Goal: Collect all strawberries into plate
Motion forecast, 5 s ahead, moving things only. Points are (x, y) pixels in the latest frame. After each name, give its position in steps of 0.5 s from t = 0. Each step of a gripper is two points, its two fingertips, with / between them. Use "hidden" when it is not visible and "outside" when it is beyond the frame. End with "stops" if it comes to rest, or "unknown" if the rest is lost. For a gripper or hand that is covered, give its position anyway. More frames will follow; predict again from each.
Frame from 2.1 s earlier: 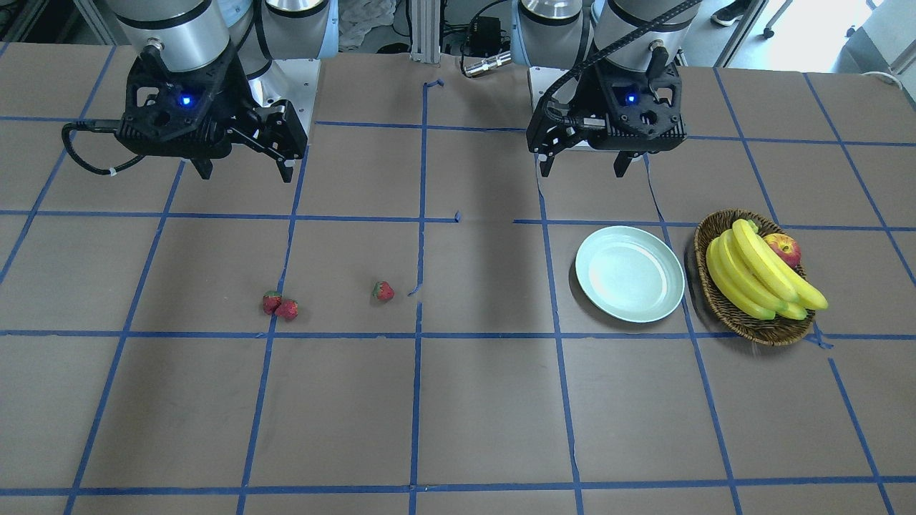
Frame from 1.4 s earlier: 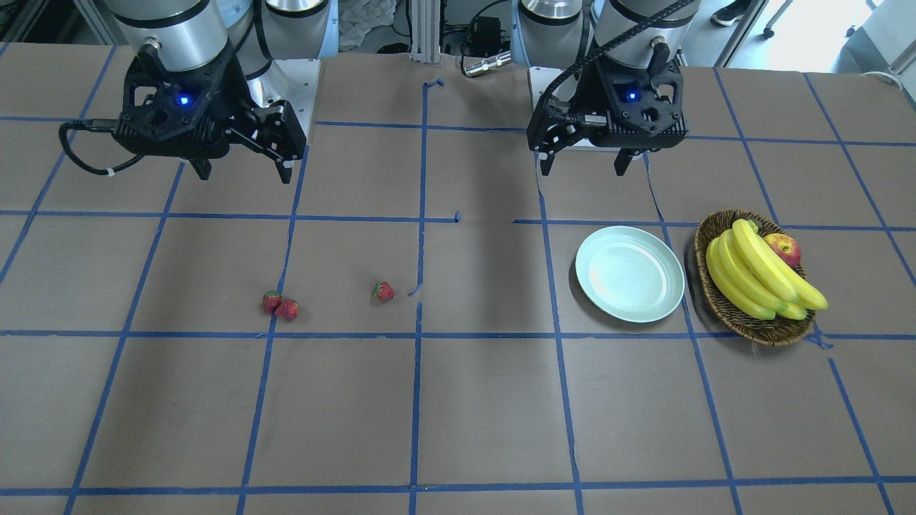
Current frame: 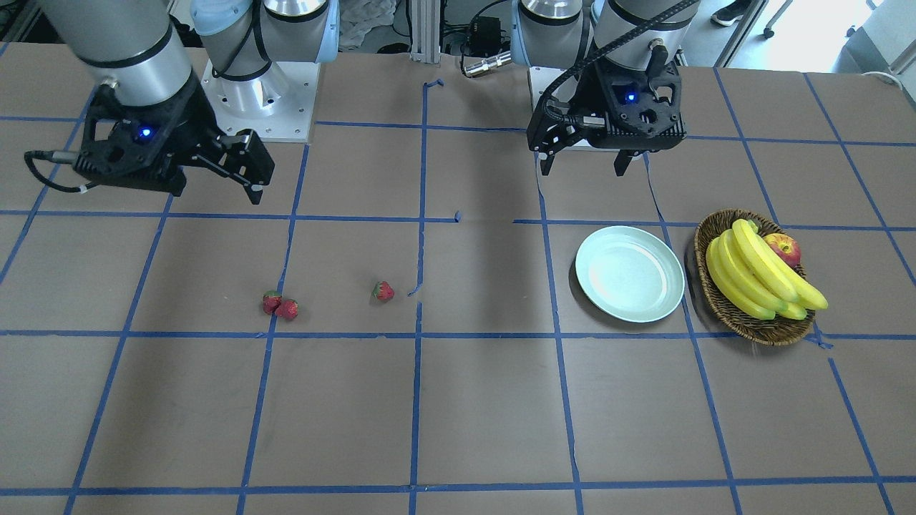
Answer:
red strawberry: (272, 302) (272, 302) (273, 302) (274, 303) (277, 303) (296, 297) (315, 292) (374, 281) (454, 267) (477, 263) (477, 263)
robot's right gripper: (256, 199)/(184, 192) (252, 271)/(195, 258) (264, 300)/(235, 266) (269, 313)/(259, 270) (274, 313)/(268, 272) (272, 309)/(269, 293) (317, 301)/(306, 287) (457, 248)/(440, 242) (483, 256)/(466, 251) (468, 256)/(420, 243) (349, 297)/(304, 272)

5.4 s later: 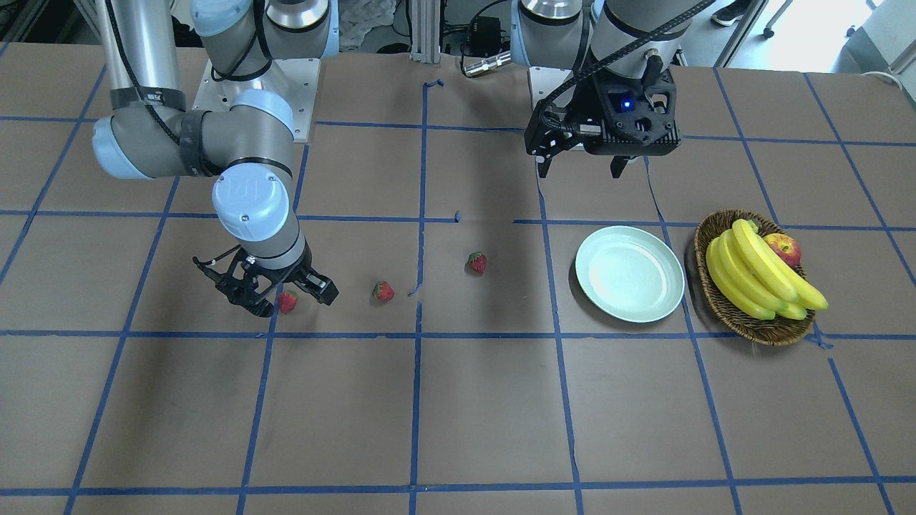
red strawberry: (288, 302) (289, 304) (290, 305) (338, 295) (431, 272) (449, 276) (452, 280) (452, 280) hidden hidden hidden
red strawberry: (384, 290) (384, 290) (384, 290) (384, 290) (384, 290) (384, 290) (384, 290) (385, 290) (404, 291) (436, 293) (468, 295)
robot's right gripper: (323, 296)/(283, 270) (307, 305)/(270, 277) (301, 304)/(282, 289) (349, 304)/(335, 296) (446, 269)/(430, 266) (459, 272)/(427, 266) (413, 281)/(366, 265) (398, 288)/(354, 270) (397, 292)/(370, 281) (407, 304)/(389, 297) (482, 294)/(464, 288)

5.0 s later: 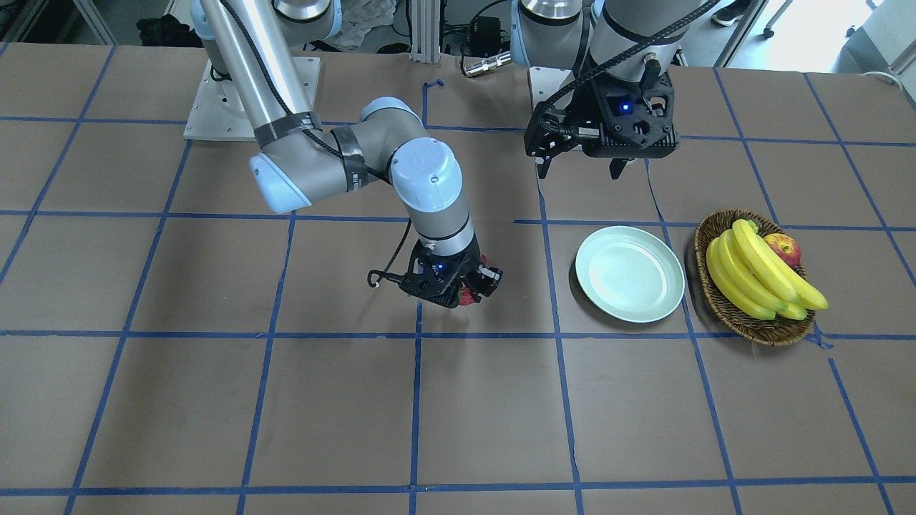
red strawberry: (467, 295) (485, 297) (497, 299) (497, 299) (497, 299) (497, 299) (497, 299) hidden hidden (621, 269) (628, 269)
robot's left gripper: (610, 174)/(544, 175) (610, 174)/(544, 175) (610, 173)/(545, 174) (610, 175)/(544, 176) (595, 202)/(534, 204) (545, 258)/(497, 265) (523, 292)/(481, 301) (507, 300)/(485, 304) (541, 296)/(520, 299) (620, 272)/(601, 274) (628, 262)/(592, 267)
robot's right gripper: (478, 295)/(461, 290) (503, 285)/(479, 279) (422, 267)/(369, 257) (298, 207)/(233, 200) (261, 177)/(188, 166) stops

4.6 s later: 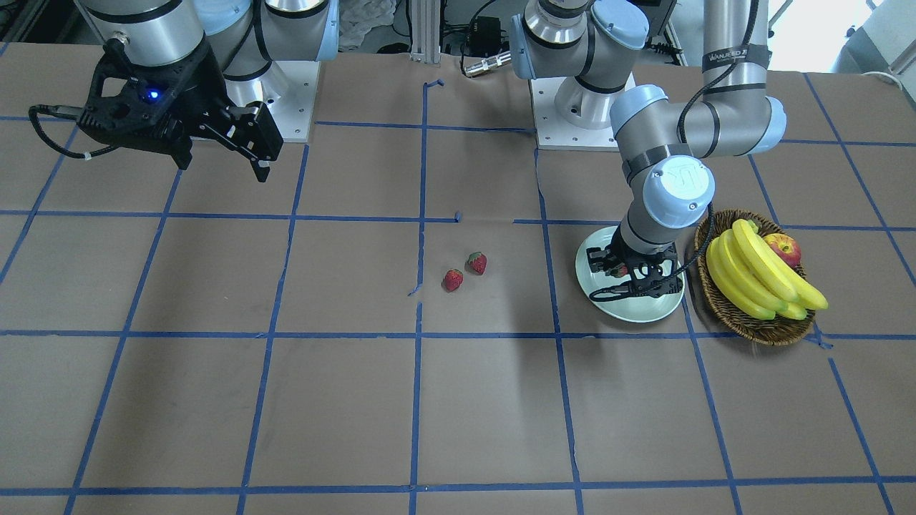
red strawberry: (477, 263) (477, 263) (477, 263) (477, 263) hidden hidden (601, 266) (628, 261) stops
robot's left gripper: (623, 269)/(604, 272) (626, 262)/(586, 268) (536, 258)/(489, 268) (501, 256)/(460, 263) (488, 265)/(469, 268) (545, 268)/(528, 270) (626, 257)/(609, 259) (608, 250)/(563, 258) (515, 268)/(468, 278) (477, 280)/(435, 288) (463, 284)/(446, 287)

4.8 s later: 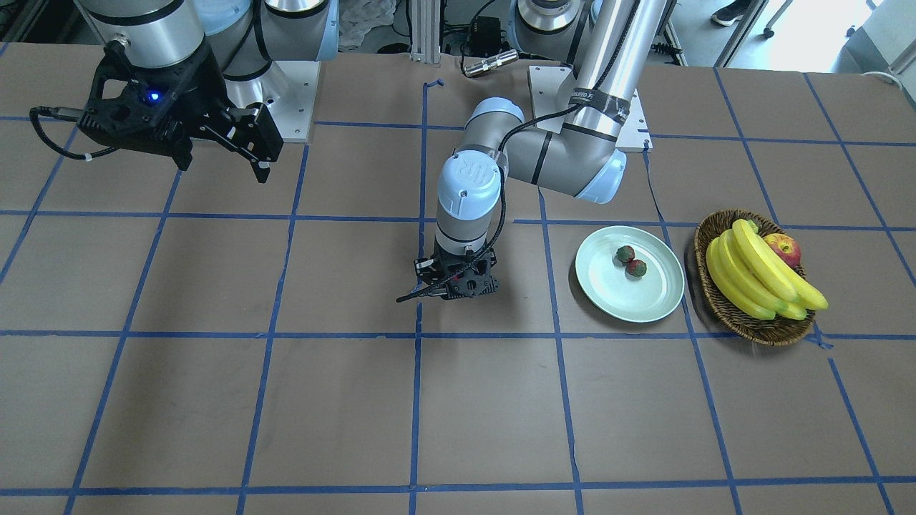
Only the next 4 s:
red strawberry: (625, 255) hidden hidden hidden hidden (607, 245) stops
robot's left gripper: (465, 283)/(440, 288) (495, 282)/(479, 284) (601, 269)/(585, 271) (631, 258)/(594, 262) (632, 226)/(571, 228) (621, 201)/(552, 199) (623, 205)/(551, 201) (623, 202)/(551, 198) (619, 194)/(548, 188)

